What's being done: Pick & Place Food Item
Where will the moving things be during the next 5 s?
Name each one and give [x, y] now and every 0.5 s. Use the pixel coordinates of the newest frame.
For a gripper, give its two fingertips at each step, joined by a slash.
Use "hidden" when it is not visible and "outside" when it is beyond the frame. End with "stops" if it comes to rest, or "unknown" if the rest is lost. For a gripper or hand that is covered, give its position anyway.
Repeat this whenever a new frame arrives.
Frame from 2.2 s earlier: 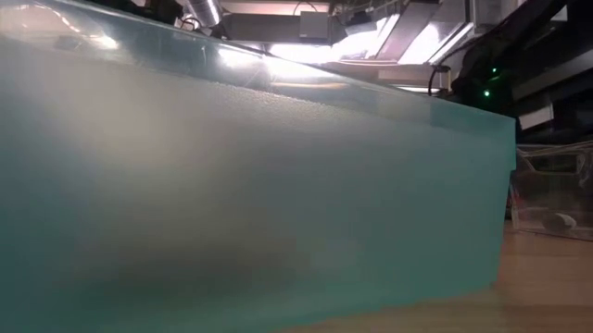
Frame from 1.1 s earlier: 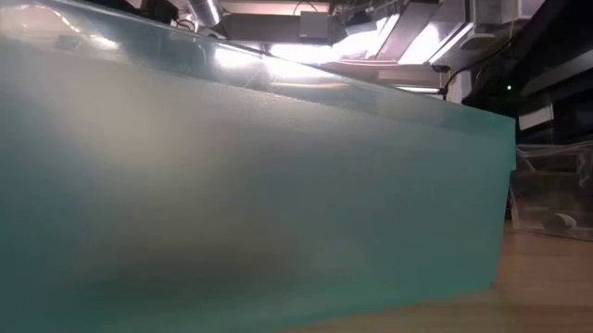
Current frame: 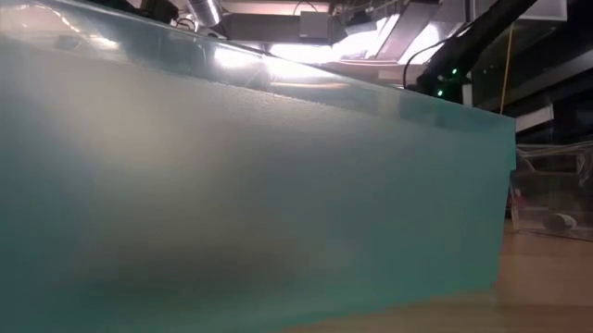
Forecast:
right gripper: [434, 165]/[452, 166] [429, 162]/[448, 163] [424, 158]/[445, 160] [419, 155]/[441, 157] [419, 157]/[441, 159] [434, 181]/[454, 183] [435, 183]/[454, 185] [434, 183]/[450, 185] [433, 183]/[448, 185] [432, 183]/[445, 184] [430, 179]/[443, 181]

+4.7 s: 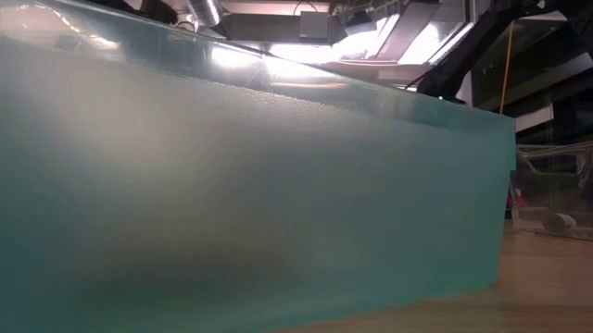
right gripper: [431, 181]/[444, 183] [430, 178]/[443, 179] [434, 183]/[447, 185] [427, 185]/[440, 187] [420, 188]/[433, 190] [416, 174]/[429, 176] [415, 142]/[429, 144] [449, 112]/[465, 114] [506, 87]/[523, 89] [510, 72]/[539, 79] [461, 63]/[493, 73]

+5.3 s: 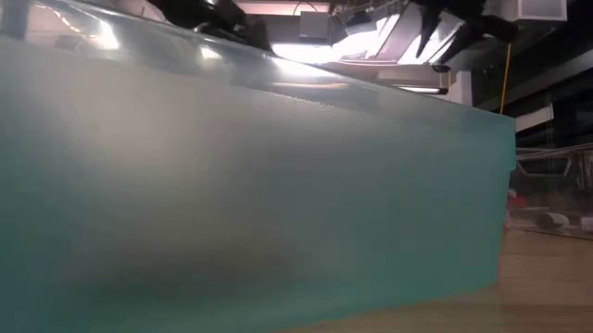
small dark bottle with white label: [552, 221] [552, 221] [552, 221] [552, 221] [552, 221] [552, 221] [552, 221] [548, 221] stops
right gripper: [417, 57]/[435, 65] [405, 83]/[422, 86] [403, 134]/[427, 137] [426, 146]/[449, 148] [434, 152]/[456, 154] [445, 159]/[467, 161] [452, 168]/[473, 170] [443, 175]/[462, 177] [430, 166]/[448, 169] [414, 148]/[433, 151] [373, 120]/[392, 127]

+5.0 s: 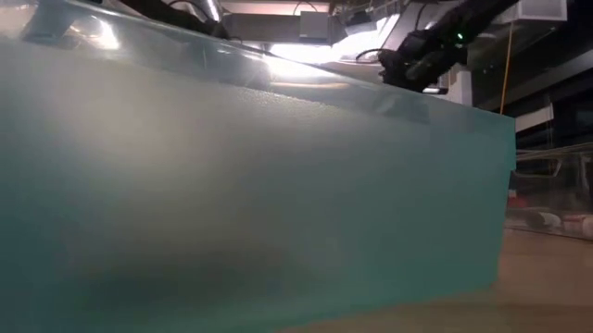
right gripper: [373, 120]/[392, 127] [423, 150]/[445, 152] [417, 166]/[437, 168] [414, 172]/[433, 174] [414, 172]/[431, 174] [414, 171]/[430, 173] [414, 171]/[430, 172] [414, 177]/[431, 179] [410, 182]/[426, 184] [406, 176]/[422, 178] [386, 170]/[402, 172]

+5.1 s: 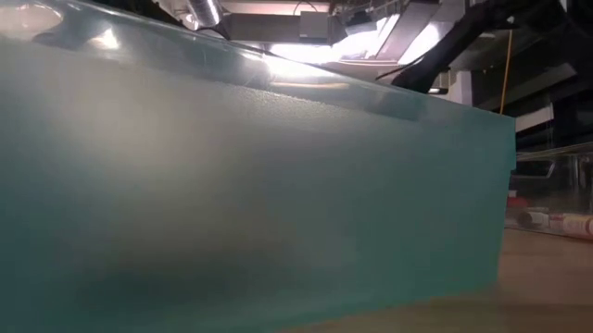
right gripper: [382, 168]/[398, 170] [385, 174]/[402, 176] [389, 176]/[406, 178] [385, 183]/[402, 185] [360, 157]/[377, 160] [339, 118]/[355, 123] [348, 109]/[364, 115] [374, 131]/[392, 134] [388, 145]/[407, 147] [395, 154]/[412, 156] [400, 162]/[416, 164]

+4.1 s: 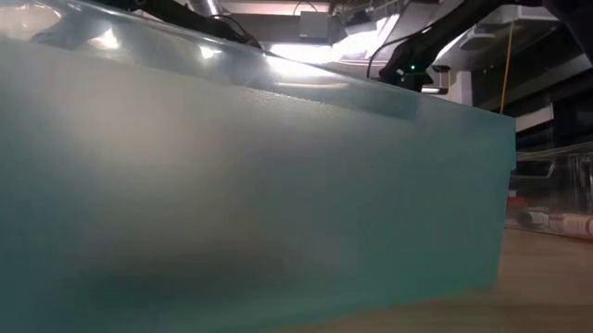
right gripper: [391, 148]/[410, 150] [396, 156]/[413, 158] [401, 163]/[417, 165] [406, 171]/[421, 173] [412, 162]/[427, 164] [419, 153]/[434, 154] [502, 98]/[519, 98] [562, 125]/[582, 120] [539, 117]/[571, 120] [479, 106]/[510, 111] [455, 130]/[481, 134]

